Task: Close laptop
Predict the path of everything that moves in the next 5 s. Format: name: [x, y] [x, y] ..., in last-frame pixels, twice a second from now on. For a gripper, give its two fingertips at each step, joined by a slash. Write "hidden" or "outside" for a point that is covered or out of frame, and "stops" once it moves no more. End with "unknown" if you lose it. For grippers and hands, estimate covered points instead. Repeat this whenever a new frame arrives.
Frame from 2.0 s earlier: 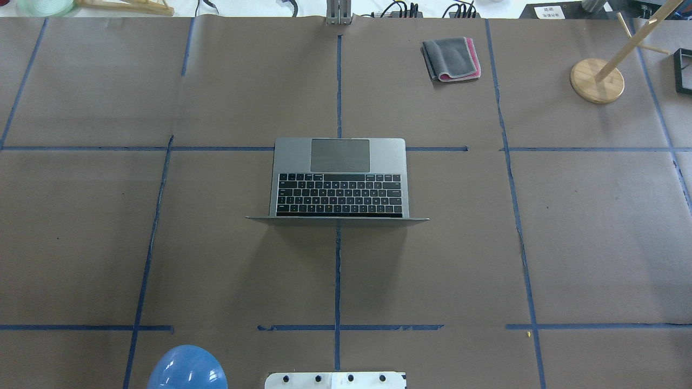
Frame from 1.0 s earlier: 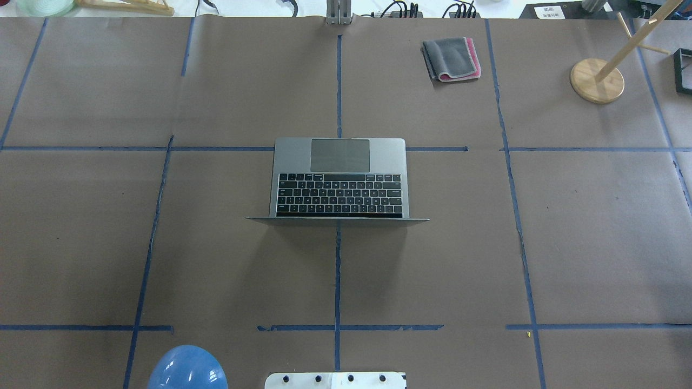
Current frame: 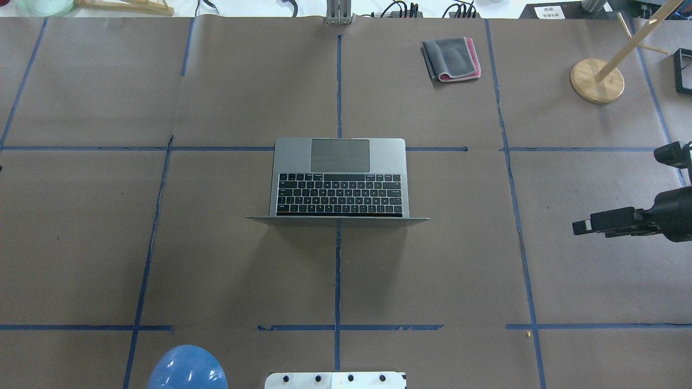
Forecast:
robot's left gripper: outside [50, 220]/[78, 227] [142, 239]/[173, 245] [225, 264]/[256, 265] [263, 264]/[270, 263] [277, 256]/[278, 256] [272, 229]/[273, 229] [263, 205]/[264, 205] [263, 193]/[263, 193] [264, 189]/[264, 189] [270, 174]/[270, 174]
robot's right gripper: [570, 230]/[599, 232] [504, 265]/[536, 269] [447, 275]/[479, 281] [414, 268]/[436, 275] [400, 264]/[402, 265] [400, 263]/[400, 263] [405, 253]/[405, 253] [410, 231]/[410, 231] [398, 205]/[398, 205] [401, 184]/[401, 184] [403, 169]/[403, 169]

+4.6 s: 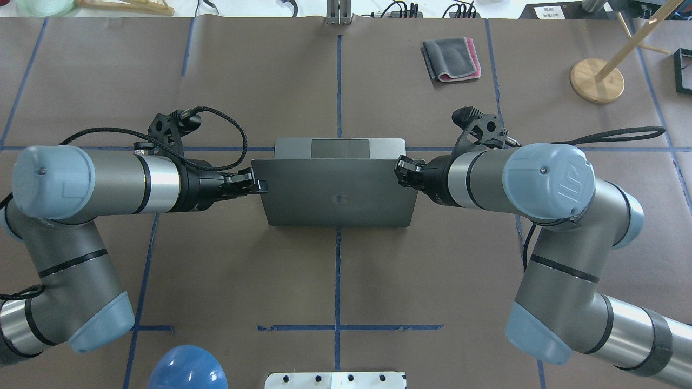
robot's left gripper: [265, 187]/[265, 187] [272, 171]/[272, 171] [276, 159]/[276, 159] [279, 160]/[279, 160] [259, 167]/[282, 160] [198, 174]/[241, 172] [89, 160]/[133, 171] outside outside outside outside
robot's right gripper: [402, 180]/[402, 180] [402, 167]/[402, 167] [400, 164]/[400, 164] [401, 169]/[401, 169] [394, 171]/[417, 180] [422, 164]/[462, 170] [506, 157]/[547, 154] [635, 162]/[675, 152] outside outside outside

